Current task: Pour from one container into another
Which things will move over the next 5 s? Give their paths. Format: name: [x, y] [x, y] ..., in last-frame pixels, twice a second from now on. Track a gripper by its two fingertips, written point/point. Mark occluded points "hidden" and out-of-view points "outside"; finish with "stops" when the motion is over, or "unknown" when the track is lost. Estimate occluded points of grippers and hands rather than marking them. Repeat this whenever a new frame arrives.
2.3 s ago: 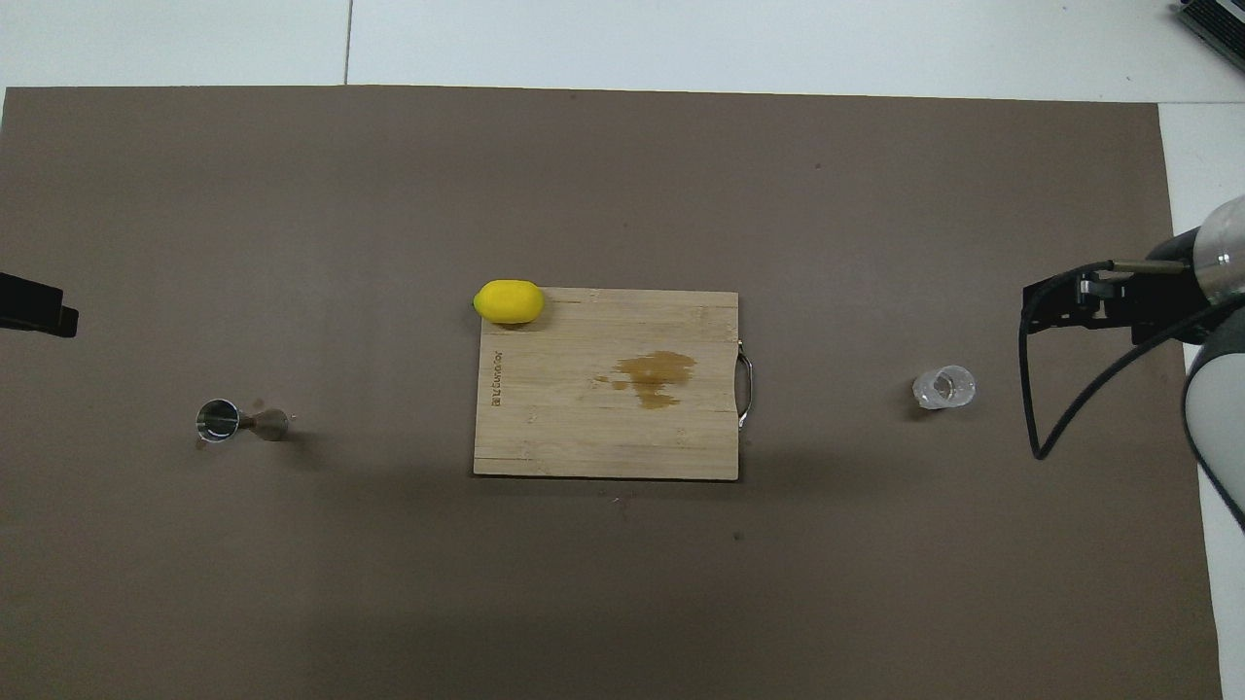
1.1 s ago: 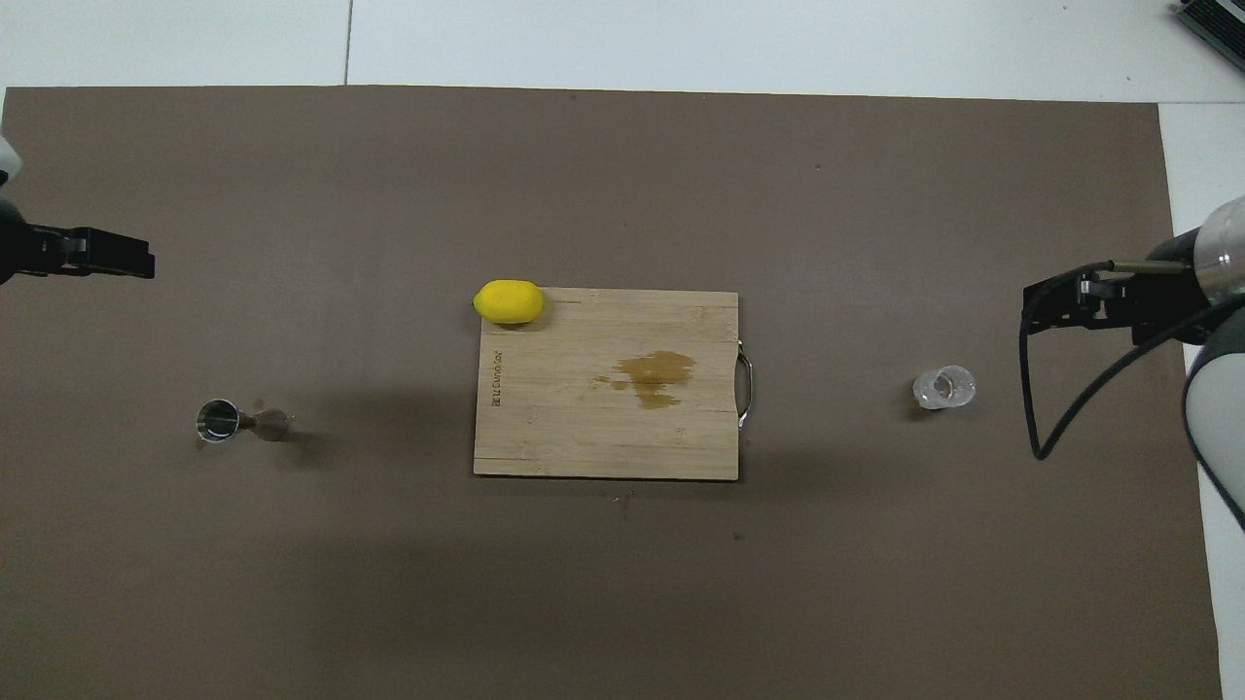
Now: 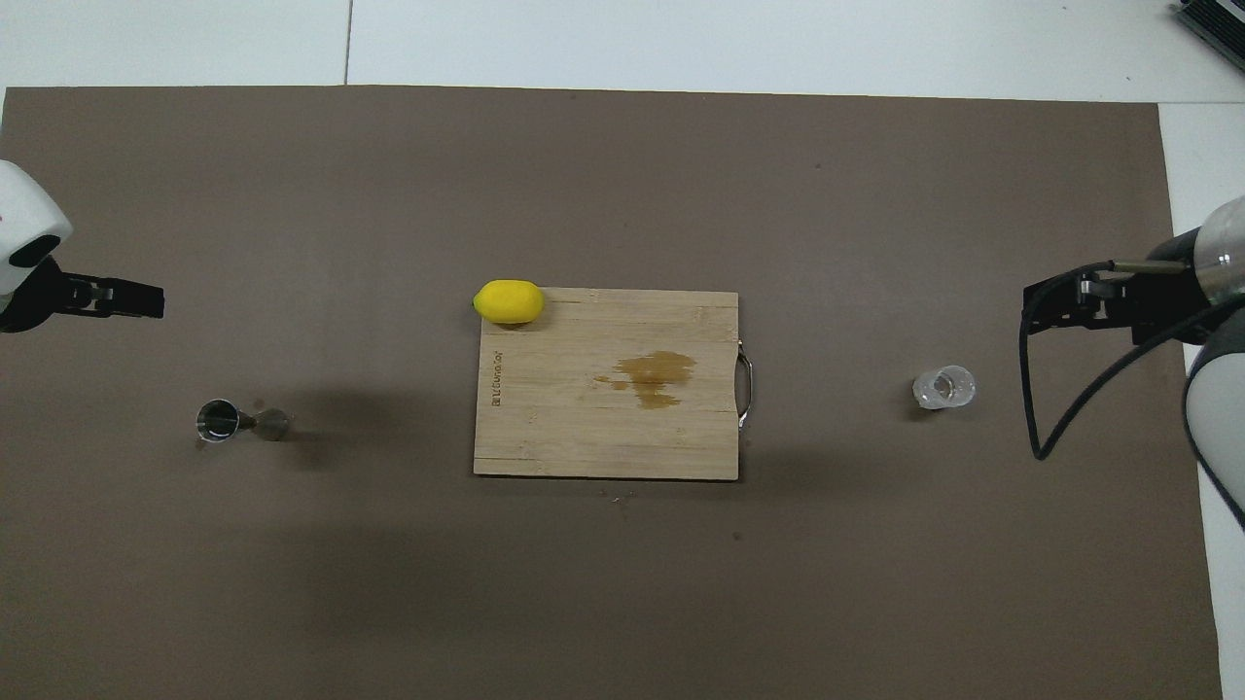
robot's left gripper: [155, 305]/[62, 299] [146, 348]/[53, 345] [86, 353]/[21, 350] [57, 366]/[47, 352] [39, 390]/[56, 343] [96, 422]/[114, 355] [144, 440]/[145, 365] [180, 449]/[184, 374] [220, 439]/[225, 362] [218, 440]/[224, 365] [219, 448]/[227, 381]

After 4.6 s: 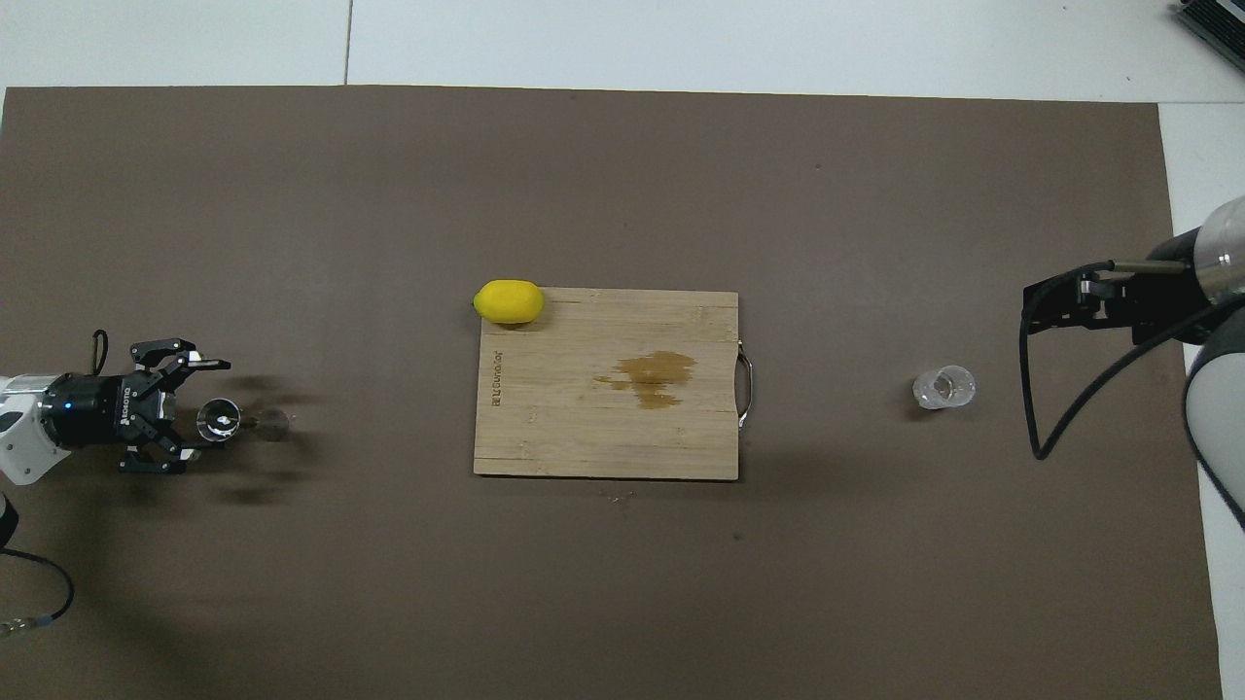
metal jigger: [222, 422] [222, 422] [222, 419] [222, 417] [222, 416] [222, 416] [220, 412] [218, 403] [235, 398] [278, 391] [326, 391]
robot's left gripper: [218, 442]/[224, 367] [219, 450]/[227, 383] [223, 444]/[230, 389] [226, 439]/[232, 394] [227, 438]/[233, 396] [228, 437]/[233, 396] [225, 435]/[231, 393] [219, 424]/[224, 381] [241, 418]/[248, 374] [283, 414]/[290, 371] [331, 414]/[338, 370]

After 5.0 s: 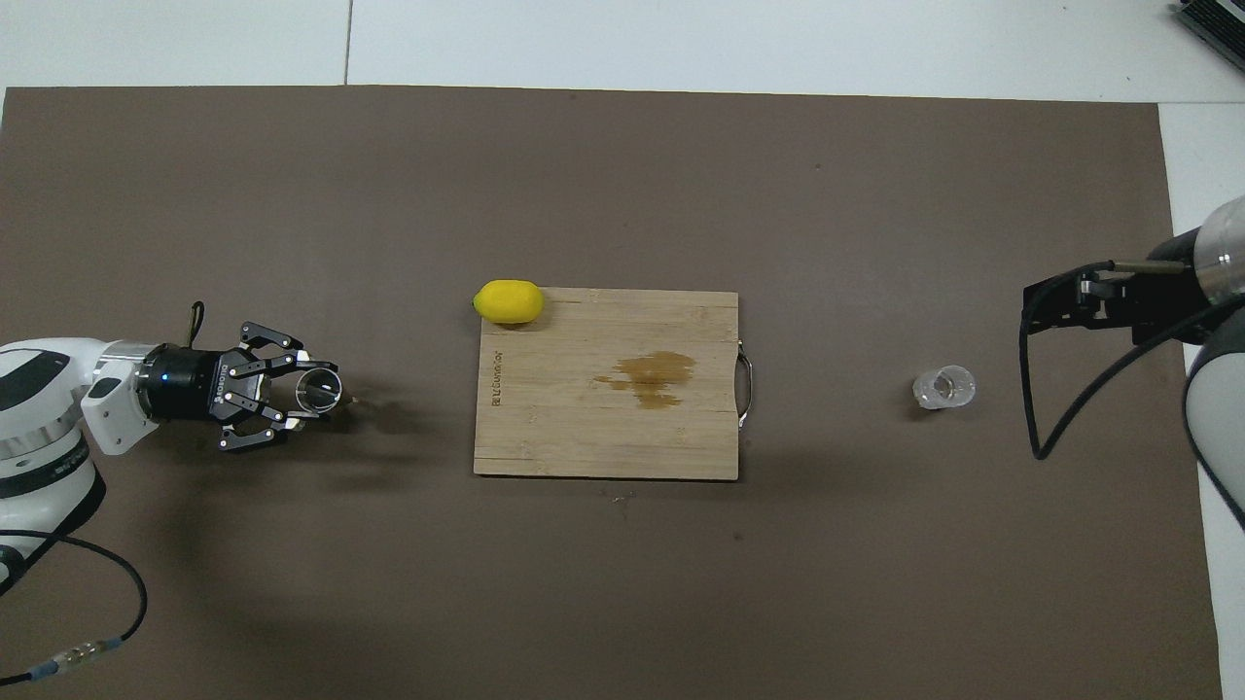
metal jigger: [319, 391] [408, 390] [497, 384] [586, 378] [639, 376] [658, 374] stops
robot's left gripper: [325, 413]/[332, 370] [415, 416]/[418, 372] [501, 406]/[499, 362] [606, 395]/[596, 353] [666, 396]/[649, 356] [684, 387]/[666, 347] [686, 387]/[669, 349] [685, 387]/[668, 349] [655, 403]/[623, 337] [587, 422]/[558, 354] [476, 434]/[458, 361]
robot's right gripper: [1135, 331]/[1030, 322] [1135, 331]/[1030, 322] [1135, 333]/[1030, 324] [1162, 345]/[1058, 324] [1117, 370]/[1046, 301] [1080, 390]/[1045, 312] [1039, 394]/[1021, 323] [986, 414]/[979, 346] [964, 421]/[961, 354] [950, 419]/[949, 357] [936, 415]/[936, 360]

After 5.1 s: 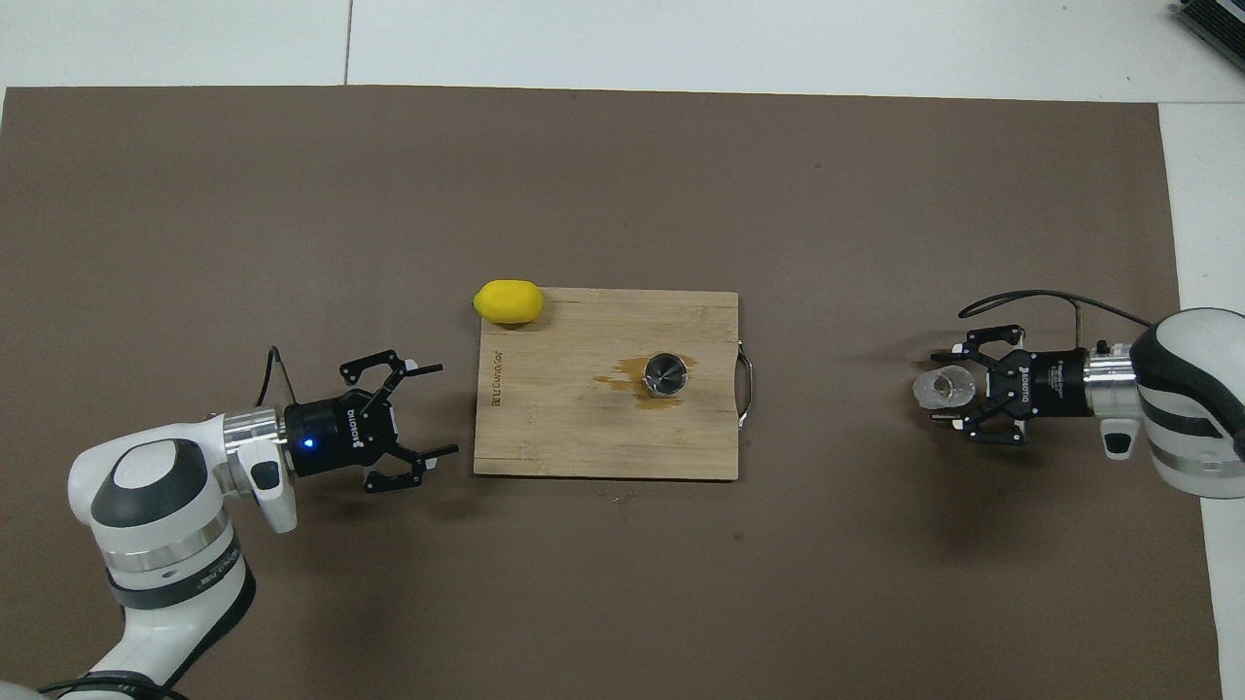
small clear glass: [943, 389] [940, 380] [900, 361] [844, 347] [788, 334] [731, 323] [726, 347] hidden hidden hidden hidden
robot's left gripper: [454, 441]/[439, 367] [319, 482]/[323, 405] [156, 510]/[176, 429] [72, 495]/[75, 411] outside [69, 416]/outside [131, 389]/[11, 373] [120, 387]/outside [113, 384]/outside [132, 358]/[17, 350] [123, 338]/[12, 333]
robot's right gripper: [933, 414]/[933, 360] [925, 399]/[925, 363] [883, 382]/[883, 344] [824, 373]/[823, 333] [782, 359]/[784, 318] [730, 350]/[733, 309] [722, 366]/[718, 325] [719, 377]/[708, 337] [708, 380]/[694, 340] [710, 373]/[693, 334] [712, 367]/[692, 330]

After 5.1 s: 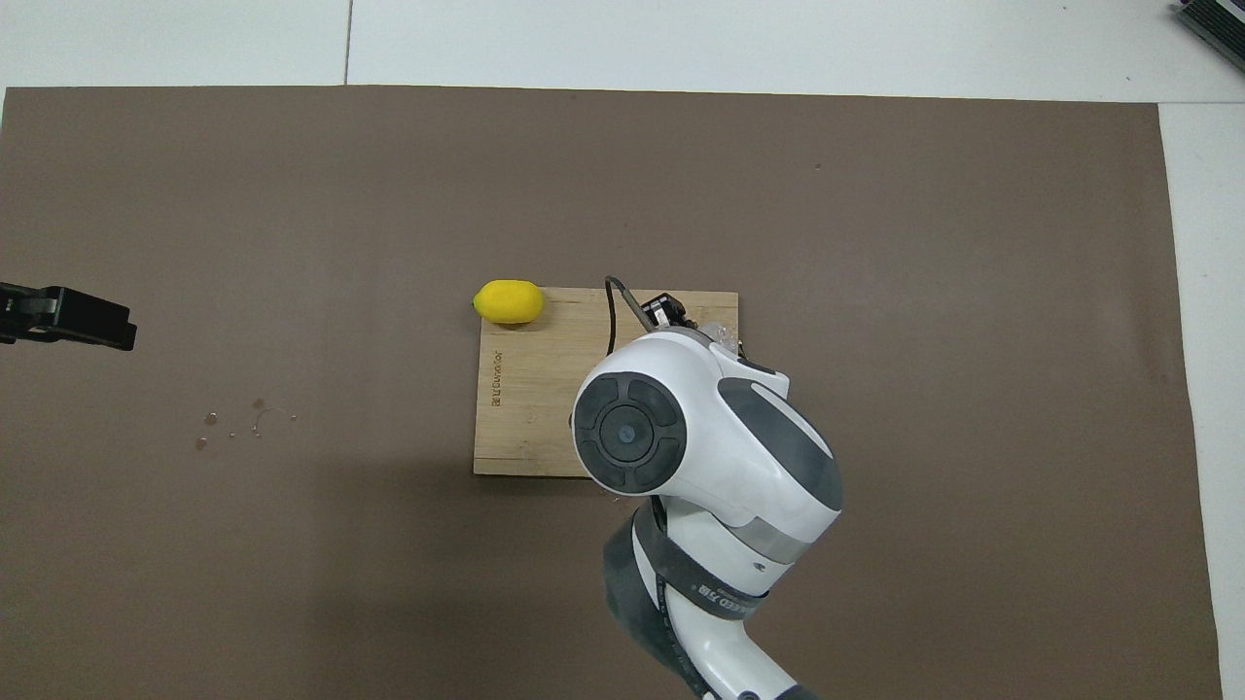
small clear glass: hidden hidden hidden [723, 354] [796, 347] [875, 359] [900, 375] stops
robot's left gripper: [122, 335]/[12, 330] [135, 330]/[25, 325] [150, 322]/[42, 319] [158, 325]/[53, 323] stops
robot's right gripper: [712, 367]/[691, 330] [718, 366]/[699, 328] [709, 377]/[698, 337] [722, 375]/[716, 335] [782, 366]/[779, 328] [863, 380]/[858, 344] [890, 397]/[884, 361] [910, 414]/[898, 348] [951, 417]/[935, 351] [960, 407]/[919, 347] [955, 393]/[885, 362]

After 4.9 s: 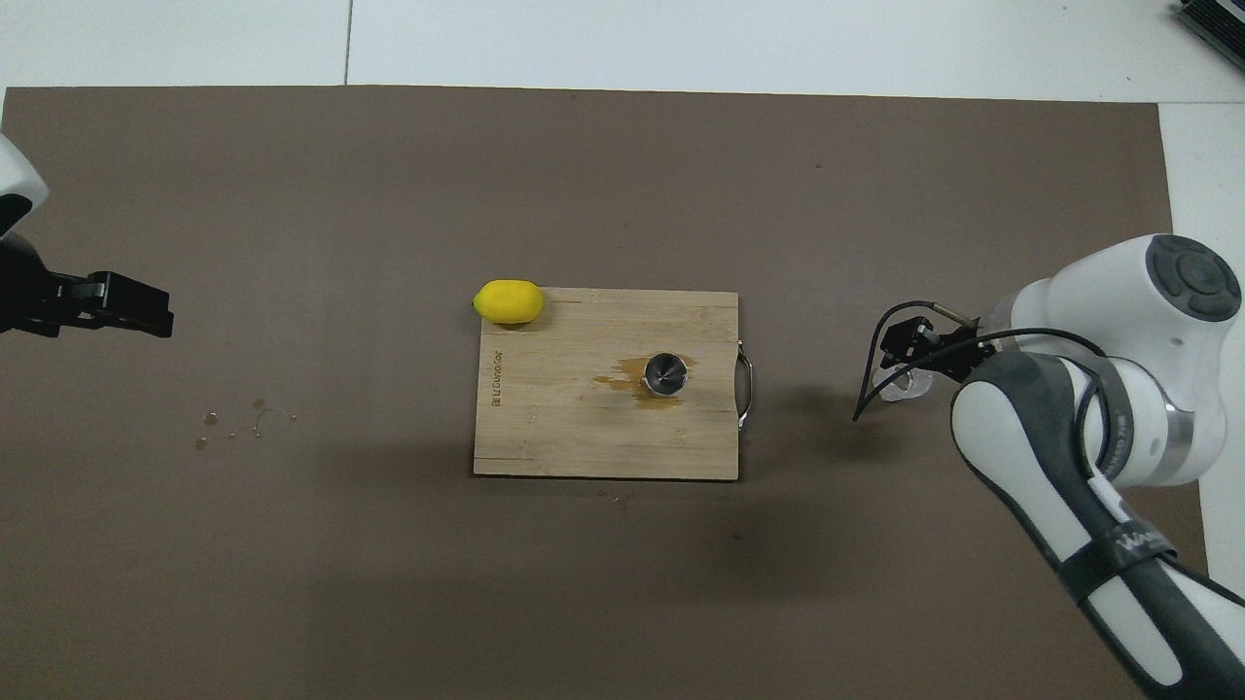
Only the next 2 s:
robot's right gripper: [953, 397]/[888, 361] [994, 359]/[909, 334] [1083, 326]/[980, 309] [1081, 344]/[979, 336] [1082, 348]/[980, 342]

